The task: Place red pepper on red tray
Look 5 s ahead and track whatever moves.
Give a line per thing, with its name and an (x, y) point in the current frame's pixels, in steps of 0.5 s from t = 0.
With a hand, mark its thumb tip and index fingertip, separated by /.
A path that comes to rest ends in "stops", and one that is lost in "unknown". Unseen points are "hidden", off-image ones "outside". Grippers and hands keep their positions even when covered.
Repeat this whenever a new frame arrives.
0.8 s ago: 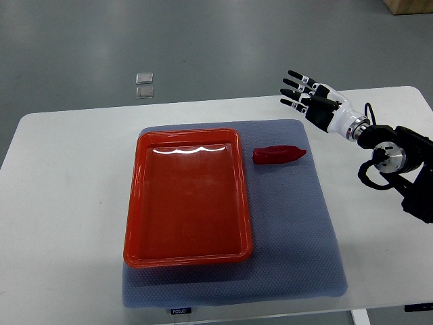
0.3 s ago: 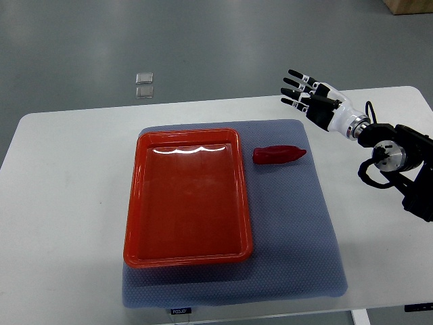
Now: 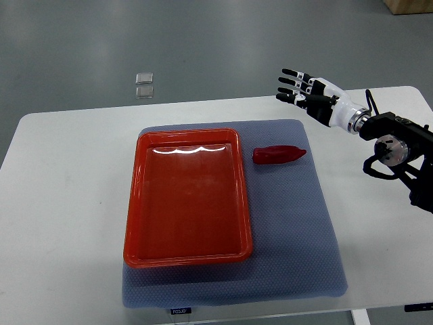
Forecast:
red pepper: (279, 154) (279, 154) (279, 154) (279, 154) (278, 154) (268, 157) (221, 169) (184, 179) (184, 184) stops
black and white robot hand: (277, 97)/(283, 70) (277, 122)/(272, 83) (277, 141)/(263, 111) (278, 156)/(257, 135) (279, 158)/(262, 141) (272, 161)/(257, 148) (229, 172)/(211, 160) (195, 179)/(174, 164) (199, 168)/(176, 137) (209, 130)/(202, 89) (264, 84)/(274, 73)

